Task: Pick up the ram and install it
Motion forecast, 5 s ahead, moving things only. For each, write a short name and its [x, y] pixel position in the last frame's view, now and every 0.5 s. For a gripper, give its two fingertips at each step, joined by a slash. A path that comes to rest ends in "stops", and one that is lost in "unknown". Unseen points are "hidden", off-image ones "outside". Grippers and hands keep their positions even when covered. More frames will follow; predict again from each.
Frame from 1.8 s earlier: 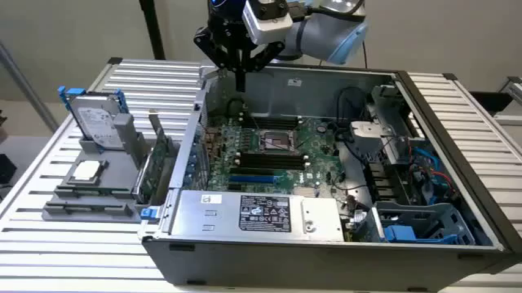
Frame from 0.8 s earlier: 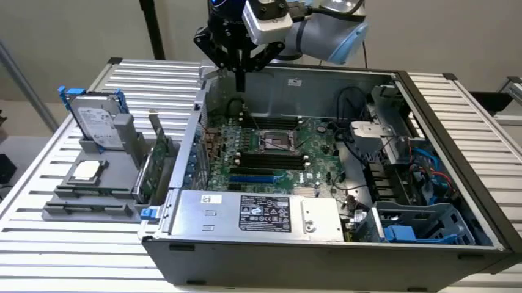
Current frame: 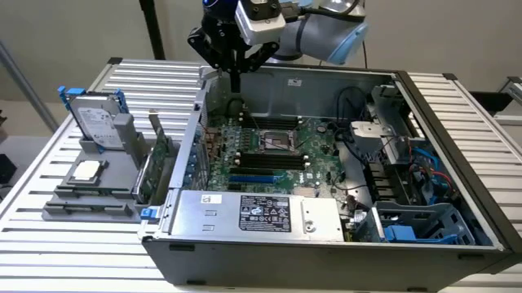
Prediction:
gripper: [236, 90]/[236, 90] [222, 91]/[222, 91] [207, 93]/[207, 93] [192, 96]/[192, 96] [177, 98]/[177, 98] [161, 101]/[161, 101] [145, 103]/[145, 103] [129, 106]/[129, 106] [113, 108]/[113, 108] [97, 111]/[97, 111] [81, 115]/[81, 115]

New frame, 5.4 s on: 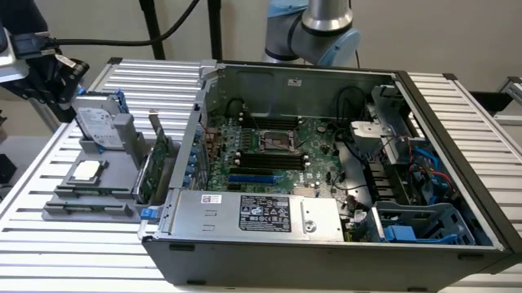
gripper: [71, 118]/[71, 118] [61, 122]/[61, 122] [56, 127]/[56, 127] [53, 133]/[53, 133] [52, 137]/[52, 137] [52, 139]/[52, 139] [52, 139]/[52, 139] [52, 139]/[52, 139] [55, 140]/[55, 140] [56, 142]/[56, 142] [57, 144]/[57, 144]

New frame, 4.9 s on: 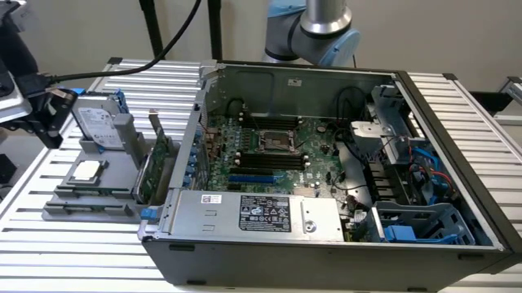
gripper: [57, 144]/[57, 144] [58, 146]/[58, 146] [59, 149]/[59, 149] [60, 152]/[60, 152] [61, 154]/[61, 154] [62, 156]/[62, 156] [63, 159]/[63, 159] [63, 161]/[63, 161] [64, 163]/[64, 163] [65, 166]/[65, 166] [66, 168]/[66, 168]

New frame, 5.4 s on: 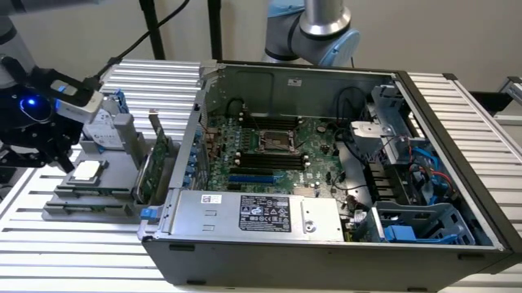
gripper: [67, 170]/[67, 170] [67, 172]/[67, 172] [68, 174]/[68, 174] [69, 176]/[69, 176] [70, 177]/[70, 177] [70, 179]/[70, 179] [71, 182]/[71, 182] [71, 188]/[71, 188] [73, 192]/[73, 192] [85, 170]/[61, 212] [87, 173]/[63, 214]

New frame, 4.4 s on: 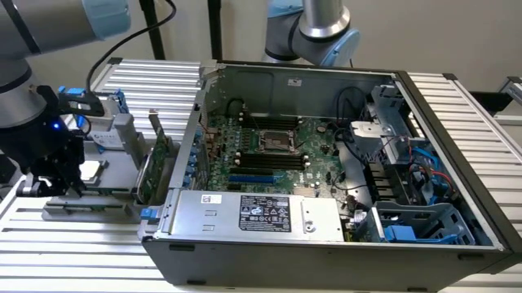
gripper: [84, 170]/[60, 211] [86, 172]/[63, 214] [88, 175]/[65, 217] [89, 178]/[67, 219] [91, 181]/[69, 222] [92, 184]/[71, 225] [93, 186]/[74, 227] stops

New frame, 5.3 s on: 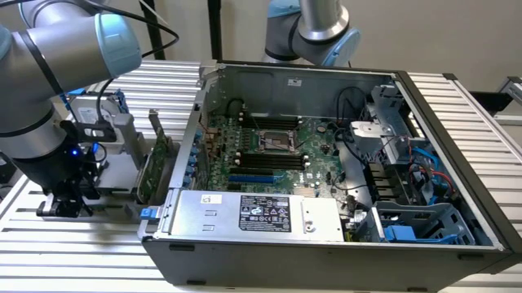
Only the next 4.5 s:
green RAM stick: [86, 208] [86, 208] [86, 208] [86, 208] [86, 208] [86, 208] [86, 207] [85, 206] [84, 203] [81, 199]
gripper: [95, 187]/[75, 228] [88, 210]/[88, 210] [88, 210]/[88, 210] [88, 210]/[88, 210] [88, 210]/[88, 210] [88, 210]/[88, 210] [88, 210]/[88, 210] [87, 209]/[87, 209] [85, 206]/[85, 206] [82, 202]/[82, 202]

